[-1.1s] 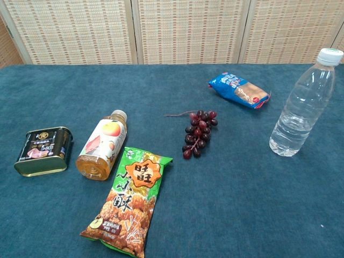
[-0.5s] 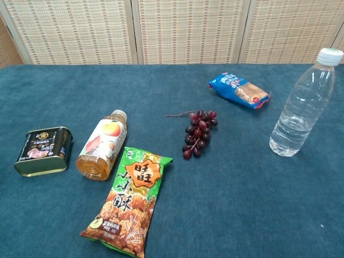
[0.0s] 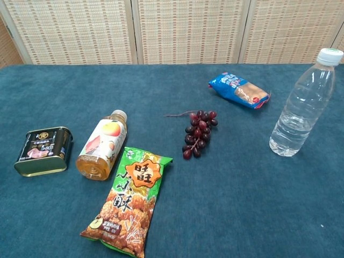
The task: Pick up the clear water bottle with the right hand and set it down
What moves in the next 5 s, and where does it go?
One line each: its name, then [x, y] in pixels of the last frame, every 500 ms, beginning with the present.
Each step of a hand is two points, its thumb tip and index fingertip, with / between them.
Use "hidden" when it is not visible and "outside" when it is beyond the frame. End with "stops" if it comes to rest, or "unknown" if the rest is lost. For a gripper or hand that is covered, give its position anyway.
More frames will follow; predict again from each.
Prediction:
clear plastic water bottle: [304, 106] [304, 106] [304, 106] [309, 95] [318, 78] [311, 82] [296, 81] [311, 92] [297, 104] [295, 92] [301, 78]
right robot hand: outside [327, 124]/[326, 68] [310, 121]/[310, 70] [300, 109]/[300, 67] [303, 93]/[302, 61] [297, 98]/[294, 66] [286, 84]/[277, 62] [298, 109]/[291, 79] [287, 123]/[275, 95] [291, 94]/[278, 74] [293, 84]/[285, 60]

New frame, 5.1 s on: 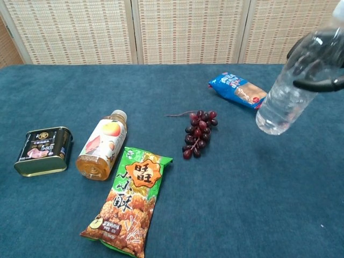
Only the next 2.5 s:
clear plastic water bottle: [303, 75] [307, 88] [312, 78] [306, 101] [312, 106] [324, 104]
right robot hand: [293, 83]/[287, 58] [295, 99]/[288, 75] [306, 86]/[299, 60] [294, 113]/[287, 82] [307, 113]/[299, 64] [327, 104]/[321, 44]

